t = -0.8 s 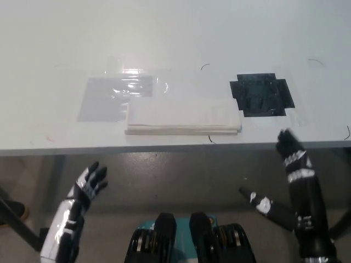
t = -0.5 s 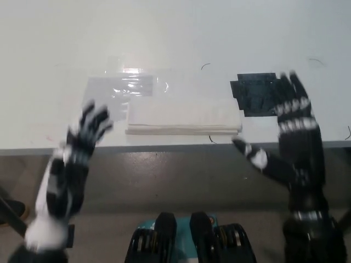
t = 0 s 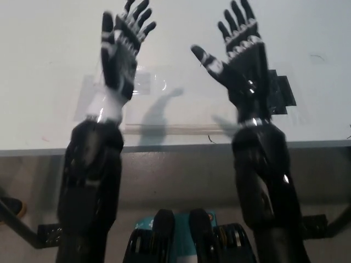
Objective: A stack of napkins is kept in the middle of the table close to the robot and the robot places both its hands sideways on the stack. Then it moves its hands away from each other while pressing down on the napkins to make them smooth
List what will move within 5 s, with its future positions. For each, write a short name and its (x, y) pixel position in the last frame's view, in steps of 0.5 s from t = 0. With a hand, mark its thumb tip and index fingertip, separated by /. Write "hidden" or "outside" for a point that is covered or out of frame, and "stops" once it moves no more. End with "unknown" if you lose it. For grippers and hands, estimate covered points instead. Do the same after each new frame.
left robot hand: (108, 13)/(133, 0) (140, 10)/(158, 16) (144, 28)/(156, 40) (146, 26)/(157, 40) (161, 22)/(171, 36) (166, 44)/(175, 56) (158, 52)/(167, 62) (136, 54)/(147, 63) (102, 52)/(113, 61) (81, 53)/(93, 58) (79, 86)/(92, 82)
right robot hand: (192, 48)/(241, 0) (167, 48)/(206, 22) (162, 57)/(197, 39) (163, 60)/(197, 44) (171, 67)/(197, 44) (171, 75)/(201, 59) (179, 79)/(211, 63) (191, 79)/(223, 62) (210, 77)/(242, 61) (240, 82)/(269, 60) (272, 105)/(305, 70)

